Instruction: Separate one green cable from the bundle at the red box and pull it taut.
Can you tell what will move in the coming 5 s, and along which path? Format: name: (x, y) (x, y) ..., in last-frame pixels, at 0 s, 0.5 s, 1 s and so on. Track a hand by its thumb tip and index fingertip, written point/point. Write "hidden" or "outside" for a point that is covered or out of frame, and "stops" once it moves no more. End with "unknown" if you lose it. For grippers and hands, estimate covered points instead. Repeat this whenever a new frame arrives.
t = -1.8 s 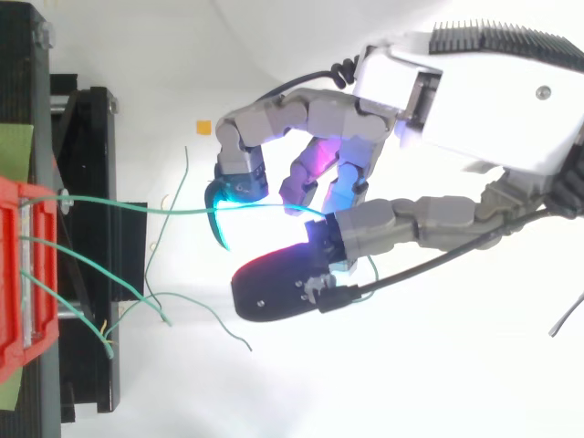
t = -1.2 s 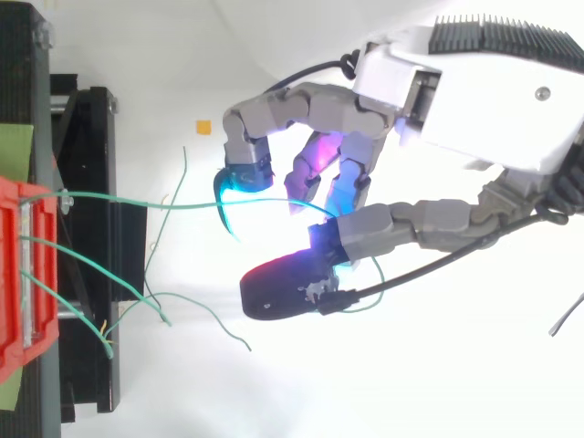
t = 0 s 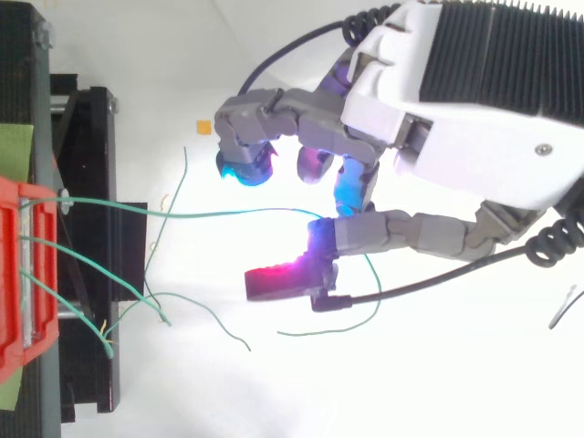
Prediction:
long green cable: (234, 213) (232, 197) (230, 214) (229, 232) (230, 255) (233, 262) (233, 268) (230, 288) (227, 305) stops
robot hand: (246, 276)/(234, 185) (255, 252)/(243, 162) (255, 271)/(241, 176) (260, 287)/(245, 198) (277, 308)/(261, 237) (280, 316)/(268, 253) (278, 327)/(268, 269) (276, 354)/(269, 302) (277, 376)/(271, 327) (278, 383)/(271, 335) (274, 384)/(268, 334)

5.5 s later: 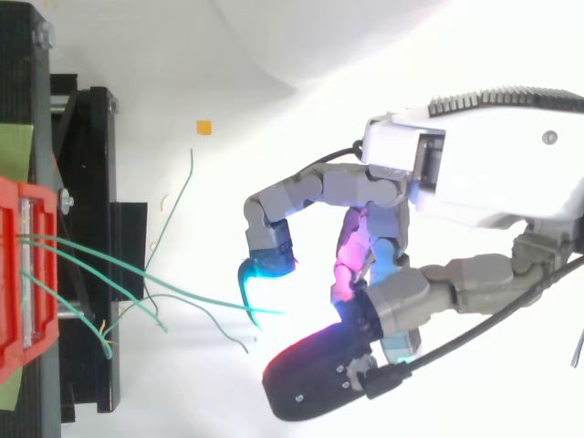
long green cable: (223, 304) (223, 302) (223, 301) (226, 301) (246, 303) (259, 299) (266, 293) (282, 288) (304, 274) (314, 275) (315, 276)
bent green cable: (130, 294) (130, 294) (130, 294) (129, 295) (127, 302) (126, 305) (127, 306) (132, 310) (136, 314) stops
robot hand: (264, 385)/(261, 330) (271, 370)/(266, 329) (271, 368)/(266, 328) (280, 367)/(275, 328) (323, 365)/(318, 333) (351, 357)/(346, 330) (367, 350)/(359, 324) (404, 348)/(390, 322) (447, 332)/(428, 307) (467, 342)/(444, 317) (469, 351)/(443, 324)

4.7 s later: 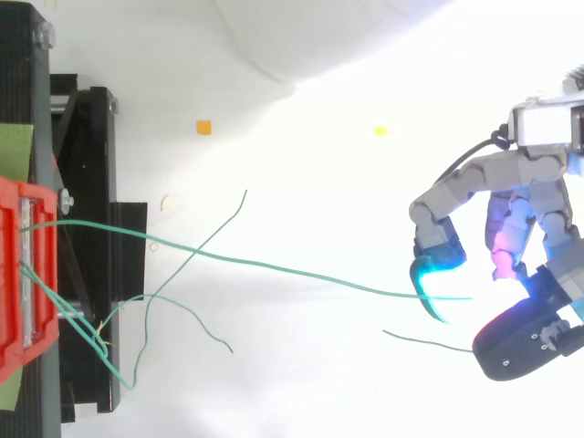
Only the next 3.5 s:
long green cable: (318, 276) (311, 277) (294, 282) stops
robot hand: (474, 349)/(449, 323) (465, 355)/(435, 326) (449, 370)/(409, 334) stops

